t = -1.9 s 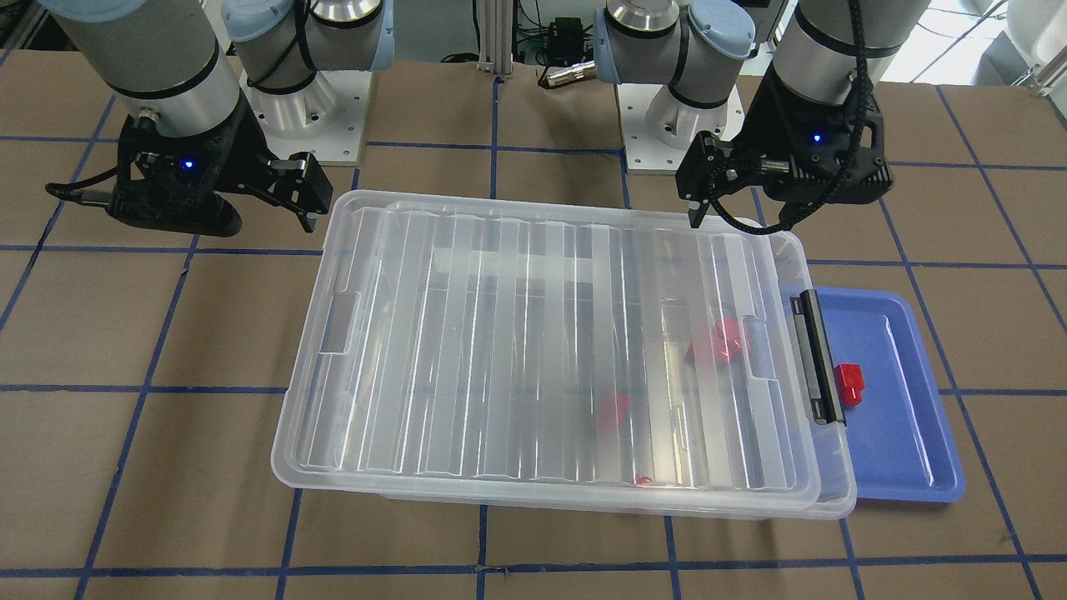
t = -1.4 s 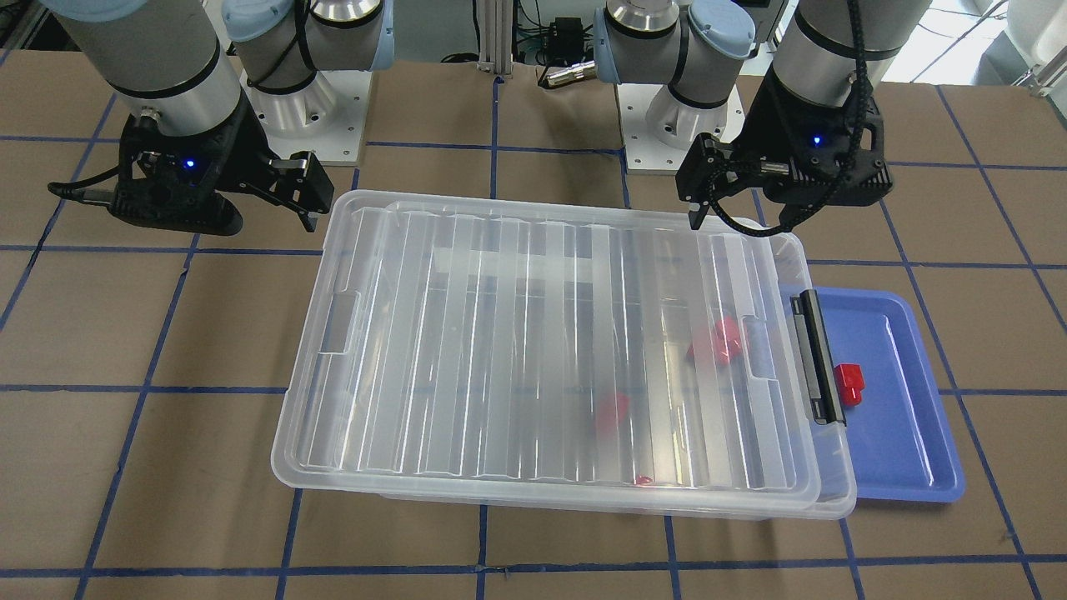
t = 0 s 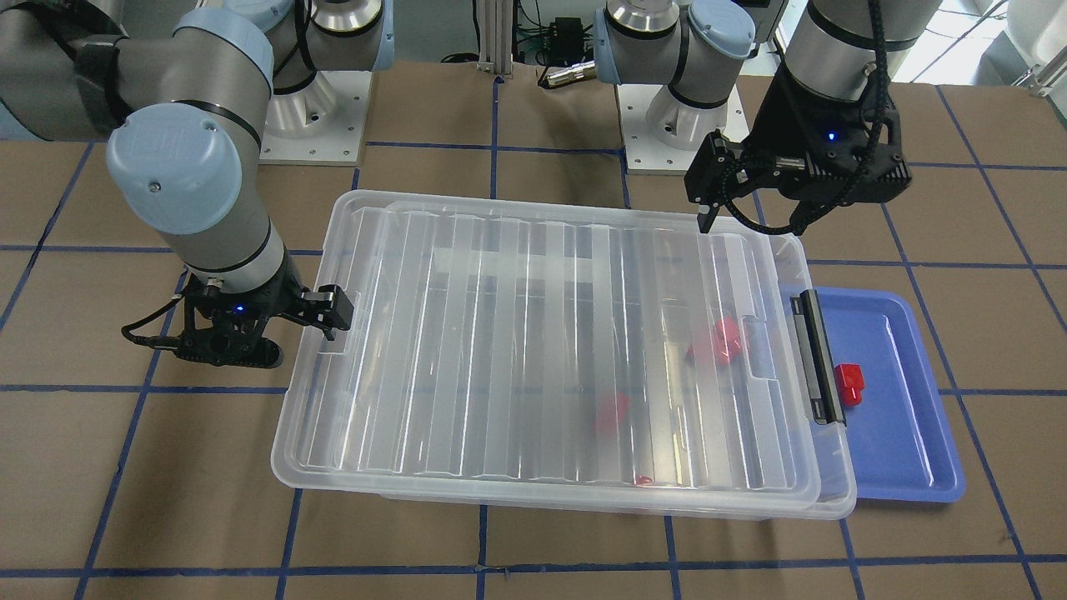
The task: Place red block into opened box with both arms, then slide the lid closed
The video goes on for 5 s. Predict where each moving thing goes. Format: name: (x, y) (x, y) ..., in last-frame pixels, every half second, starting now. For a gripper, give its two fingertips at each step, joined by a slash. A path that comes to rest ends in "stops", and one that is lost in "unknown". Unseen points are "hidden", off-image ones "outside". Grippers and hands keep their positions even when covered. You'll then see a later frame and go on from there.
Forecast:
clear plastic lid: (547, 345) (498, 342) (448, 340) (383, 337) stops
red block: (849, 383) (849, 383) (849, 383) (849, 383) (849, 383) (849, 383) (849, 383) (849, 383) (857, 375) (883, 349) (910, 324)
robot's left gripper: (788, 231)/(705, 228) (847, 237)/(770, 240) (928, 284)/(861, 277) (935, 338)/(876, 324) (915, 359)/(861, 351) (892, 368)/(840, 361) (877, 381)/(823, 373) (873, 383)/(823, 378) (858, 381)/(836, 379) (888, 364)/(867, 362) (925, 320)/(900, 316)
robot's right gripper: (326, 332)/(251, 325) (258, 338)/(178, 330) (182, 339)/(103, 324) (149, 336)/(70, 316) (143, 327)/(64, 307) (155, 294)/(71, 276) (259, 251)/(174, 234) (293, 217)/(212, 200) stops

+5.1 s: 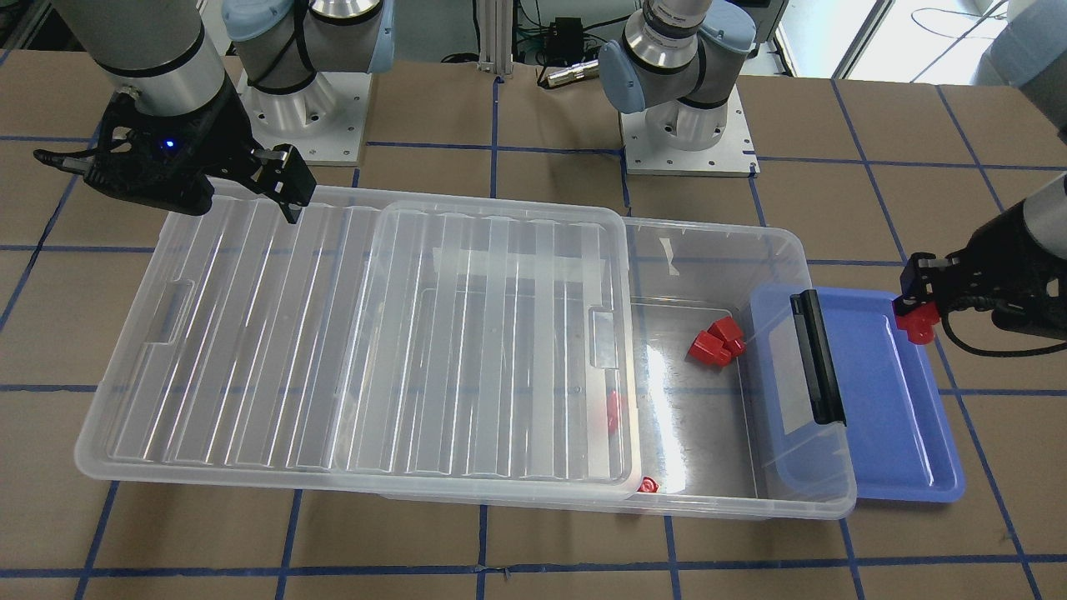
red block: (914, 320) (851, 338) (788, 355) (725, 373) (715, 381) (722, 387) (714, 393) (702, 399) stops
robot's left gripper: (919, 315)/(893, 311) (803, 313)/(776, 310) (744, 355)/(719, 355) (727, 365)/(703, 364) (722, 373)/(699, 372) (730, 376)/(707, 376) (721, 385)/(694, 384) (746, 383)/(685, 381) (775, 347)/(705, 344) (831, 254)/(746, 248) (805, 240)/(723, 232)
robot's right gripper: (293, 216)/(213, 199) (293, 217)/(213, 200) (292, 217)/(212, 200) (292, 218)/(212, 201) (292, 218)/(212, 201) (291, 217)/(212, 200) (291, 218)/(212, 201) (287, 220)/(207, 203) (187, 233)/(110, 212) (91, 261)/(17, 244) (108, 276)/(42, 261)

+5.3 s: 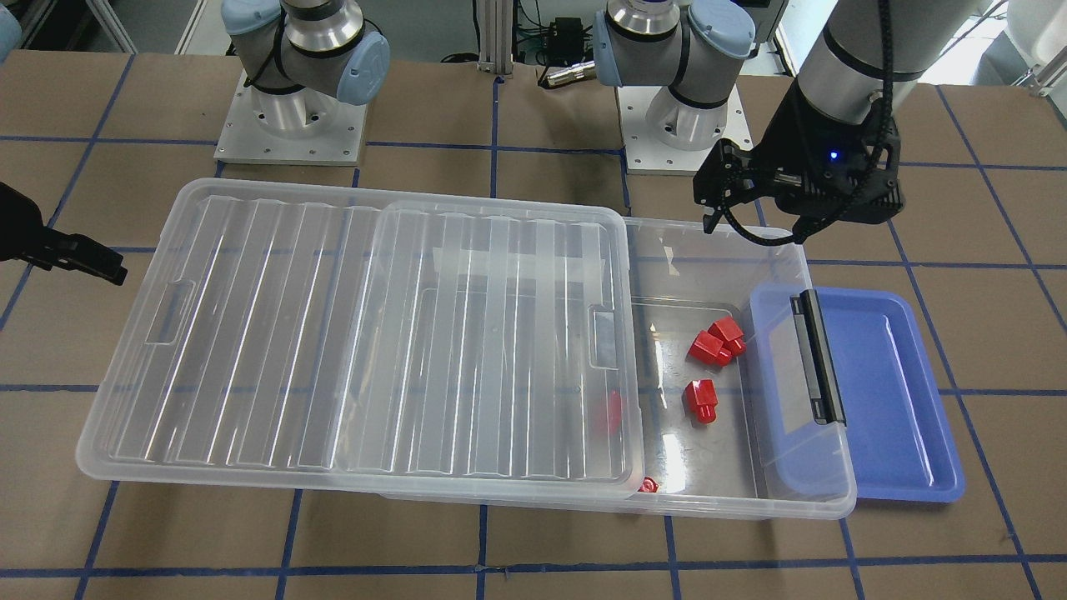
clear plastic lid: (378, 337) (433, 339) (484, 341) (528, 343) (543, 344) stops
robot's left gripper: (777, 243)/(695, 232) (769, 221)/(688, 211) (766, 187)/(689, 184) (769, 192)/(691, 189) (757, 209)/(681, 206) (756, 217)/(681, 214) (773, 236)/(696, 235) (775, 254)/(696, 253) (769, 254)/(691, 252) (766, 256)/(688, 254) (754, 256)/(676, 252)
robot's right gripper: (130, 283)/(63, 270) (175, 294)/(105, 287) (243, 293)/(170, 296) (291, 291)/(218, 298) (307, 297)/(234, 306) (291, 265)/(208, 268) (306, 230)/(218, 227) stops

